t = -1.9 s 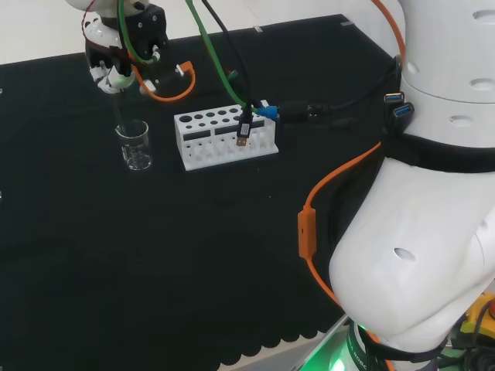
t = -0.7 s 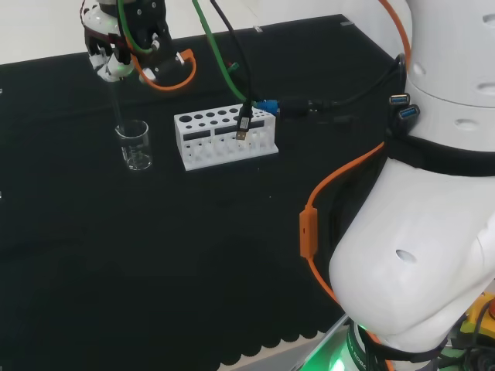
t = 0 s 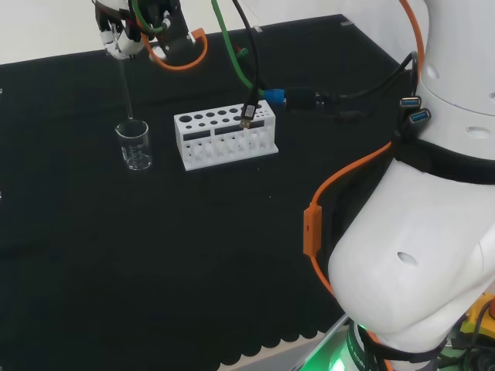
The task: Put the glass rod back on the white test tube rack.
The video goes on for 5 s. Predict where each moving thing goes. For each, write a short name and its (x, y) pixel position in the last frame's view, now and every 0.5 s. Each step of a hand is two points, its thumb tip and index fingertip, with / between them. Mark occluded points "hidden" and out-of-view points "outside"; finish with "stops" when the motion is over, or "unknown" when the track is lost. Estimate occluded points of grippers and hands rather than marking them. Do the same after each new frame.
clear glass rod: (125, 80) (131, 64) (138, 48) (159, 43) (169, 38) (188, 33) (203, 28) (220, 27) (232, 24) (243, 22) (254, 21)
five-fingered robot hand: (118, 54)/(111, 43) (126, 37)/(118, 26) (134, 21)/(126, 9) (155, 16)/(147, 5) (166, 12)/(158, 1) (186, 8)/(180, 0) (202, 4)/(196, 0) (220, 3)/(215, 0) (232, 1)/(228, 0) (244, 0)/(239, 0) (256, 0)/(250, 0)

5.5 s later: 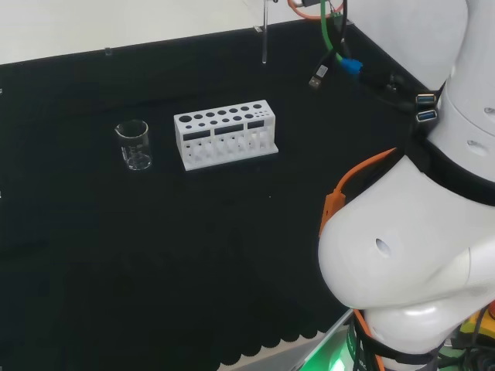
clear glass rod: (265, 20) (269, 23) (266, 27) (264, 32) (263, 39) (259, 47) (258, 51) (258, 54) (257, 59) (257, 63) (257, 69)
five-fingered robot hand: (268, 0)/(261, 0) (271, 1)/(265, 0) (268, 4)/(262, 0) (265, 8)/(260, 0) (264, 16)/(258, 3) (259, 25)/(253, 10) (258, 29)/(252, 14) (258, 32)/(252, 18) (258, 36)/(252, 23) (258, 41)/(252, 28) (257, 47)/(251, 34)

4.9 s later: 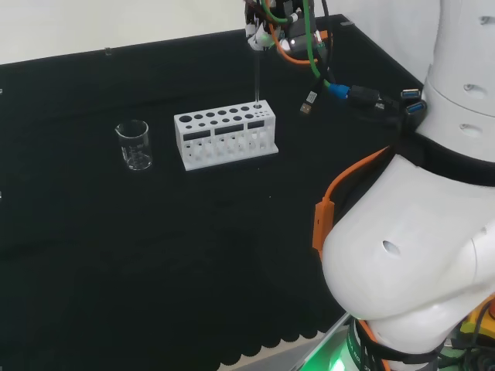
clear glass rod: (257, 67) (256, 74) (255, 81) (255, 87) (256, 90) (255, 91) (254, 92) stops
five-fingered robot hand: (258, 46)/(251, 32) (256, 52)/(250, 40) (255, 58)/(249, 47) (255, 64)/(248, 53) (256, 66)/(249, 56) (256, 67)/(248, 53) (257, 68)/(247, 49) (258, 70)/(246, 44) (260, 66)/(246, 30) (266, 53)/(253, 16) (278, 49)/(266, 20)

